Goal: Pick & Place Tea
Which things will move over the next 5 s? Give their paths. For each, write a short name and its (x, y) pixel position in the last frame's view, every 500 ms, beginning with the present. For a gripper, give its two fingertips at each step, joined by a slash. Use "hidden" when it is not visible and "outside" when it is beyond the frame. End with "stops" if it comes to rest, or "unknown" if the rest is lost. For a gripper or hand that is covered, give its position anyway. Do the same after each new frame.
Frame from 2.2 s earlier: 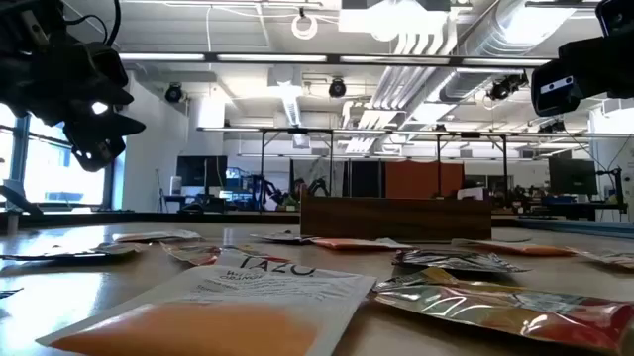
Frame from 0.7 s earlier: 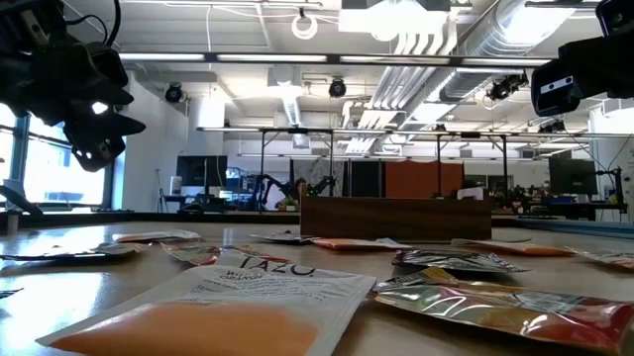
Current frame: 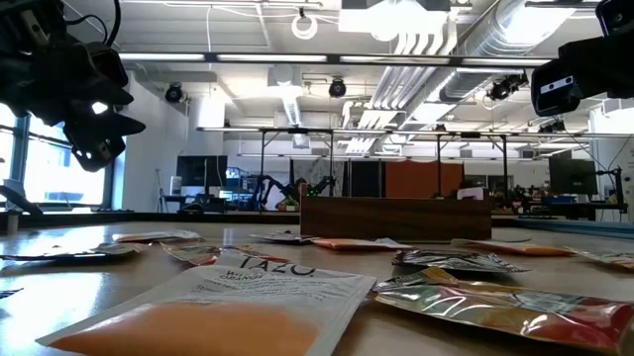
robot's left gripper: (141, 123)/(129, 97) (141, 123)/(129, 97) (141, 123)/(129, 97) (153, 98)/(138, 73) (155, 101)/(142, 75) (178, 114)/(179, 99) (179, 104)/(178, 86) (179, 77)/(172, 55) (180, 70)/(173, 50) (174, 50)/(162, 25) (178, 40)/(167, 16)
robot's right gripper: (565, 51)/(563, 52) (565, 51)/(563, 52) (565, 51)/(563, 52) (565, 51)/(563, 52) (544, 46)/(542, 47) (511, 52)/(510, 53) (501, 49)/(501, 50) (490, 28)/(490, 29) (460, 92)/(459, 93) (546, 172)/(534, 187) (621, 217)/(599, 225)

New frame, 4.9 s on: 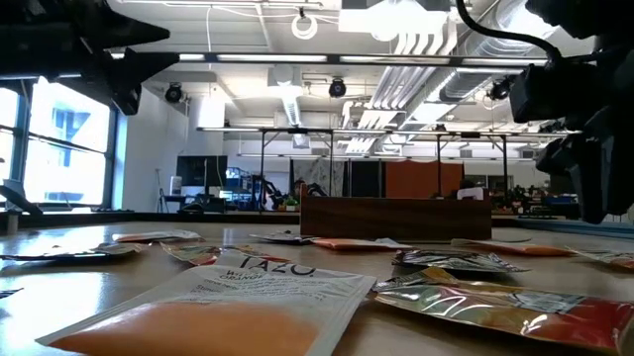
red and yellow tea packet: (612, 259) (614, 260) (598, 260) (584, 253) (440, 160) (356, 162) (334, 191) (332, 202) stops
robot's left gripper: (178, 49)/(168, 26) (217, 76)/(212, 55) (270, 78)/(268, 58) (268, 85)/(268, 67) (272, 77)/(272, 59) (272, 79)/(274, 65) (269, 87)/(272, 75) (268, 90)/(271, 78) (267, 87)/(266, 71) (150, 174)/(130, 151) (112, 213)/(56, 217)
robot's right gripper: (617, 213)/(596, 222) outside/(610, 267) (610, 281)/(590, 277) (576, 272)/(574, 271) (423, 132)/(423, 132) (356, 151)/(356, 151) (329, 187)/(329, 187) (333, 189)/(333, 182) (326, 139)/(329, 128) (322, 119)/(325, 116) (325, 124)/(327, 120)

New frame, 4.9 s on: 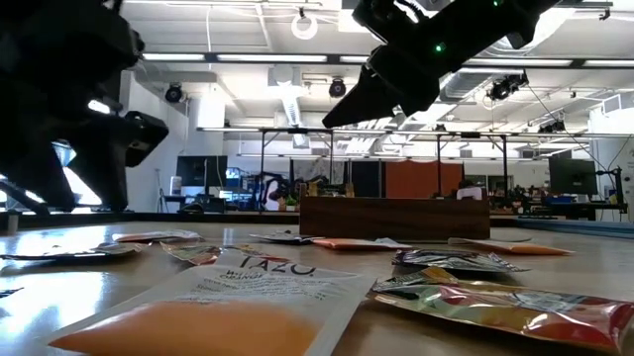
yellow foil tea packet: (73, 253) (73, 253) (105, 253) (184, 243) (219, 238) (225, 238) (232, 238) (241, 238) (287, 209) (308, 187) (320, 169)
red and yellow tea packet: (215, 255) (215, 255) (226, 255) (240, 254) (246, 254) stops
robot's left gripper: (121, 208)/(73, 207) (119, 235)/(66, 245) (131, 275)/(110, 278) (211, 248)/(211, 248) (227, 243)/(227, 243) (226, 243)/(226, 243) (226, 242)/(227, 241) (238, 235)/(239, 235) (255, 221)/(255, 220) (261, 215)/(261, 215) (261, 215)/(261, 215)
robot's right gripper: (324, 123)/(327, 120) (325, 124)/(327, 121) (325, 124)/(327, 121) (299, 119)/(291, 114) (264, 223)/(258, 209) (266, 232)/(258, 221) (251, 242)/(244, 230) (266, 240)/(265, 238) (313, 190)/(313, 190) (364, 106)/(364, 106) (344, 133)/(344, 133)

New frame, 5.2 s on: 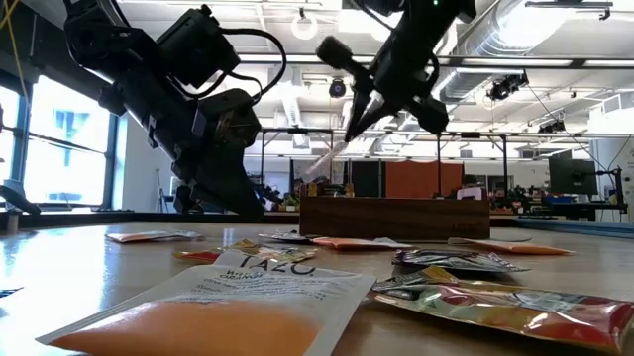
yellow foil tea packet: (325, 161) (326, 173) (327, 185) (327, 188) (327, 188) (327, 188) (323, 188) stops
robot's right gripper: (347, 143)/(347, 143) (358, 178)/(356, 177) (345, 171)/(335, 166) (353, 156)/(348, 151) (349, 179)/(350, 181) (341, 178)/(343, 181) (336, 191)/(337, 193) (334, 189)/(334, 189) (341, 172)/(341, 172) (340, 178)/(338, 178) (343, 152)/(339, 150)

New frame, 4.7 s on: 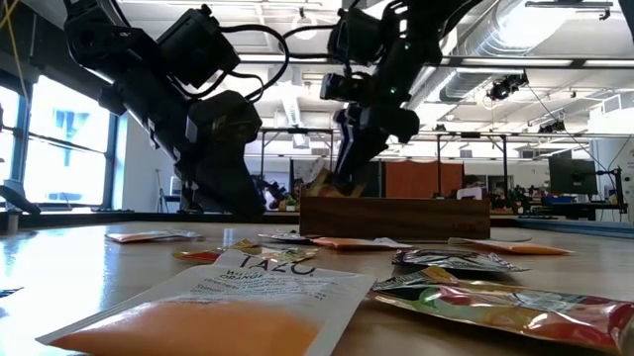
red and yellow tea packet: (336, 197) (334, 199) (331, 201) (330, 203) (330, 205) (331, 201) (333, 198) (327, 200) (323, 202) (323, 202) hidden
robot's left gripper: (260, 218)/(265, 211) (263, 217)/(269, 209) (263, 216)/(269, 210) (263, 217)/(268, 210) (262, 217)/(268, 210) (262, 217)/(268, 210) (262, 217)/(268, 210) (262, 217)/(268, 210) (262, 217)/(268, 210) (264, 204)/(262, 194) (244, 219)/(244, 207)
robot's right gripper: (340, 176)/(337, 174) (339, 149)/(337, 150) (329, 169)/(328, 169) (321, 188)/(320, 188) (324, 193)/(323, 193) (329, 178)/(329, 177) (324, 169)/(324, 169) (316, 167)/(314, 164) (326, 158)/(320, 151) (331, 115)/(324, 119) (300, 186)/(295, 185)

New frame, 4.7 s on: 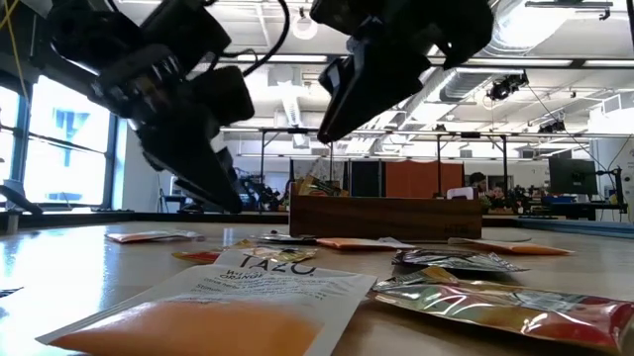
yellow foil tea packet: (319, 188) hidden hidden hidden (319, 189) (317, 193) (316, 197) stops
red and yellow tea packet: (246, 254) (240, 252) (235, 249) (241, 247) (257, 248) (282, 226) (307, 204) (317, 197) (316, 200) stops
robot's left gripper: (241, 208)/(233, 196) (244, 225)/(242, 213) (257, 253)/(255, 241) (247, 256)/(245, 245) (267, 235)/(266, 234) (340, 132)/(340, 132) (314, 166)/(314, 166) (310, 186)/(312, 188) (312, 163)/(317, 165) (280, 89)/(282, 83) (234, 63)/(232, 53)
robot's right gripper: (330, 134)/(322, 138) (294, 235)/(293, 234) (288, 277)/(288, 277) (296, 282)/(296, 282) (346, 211)/(345, 211) (416, 106)/(415, 107) (457, 112)/(457, 112) (458, 86)/(457, 86) (456, 84)/(456, 84) (432, 18)/(423, 24) (441, 131)/(401, 144)

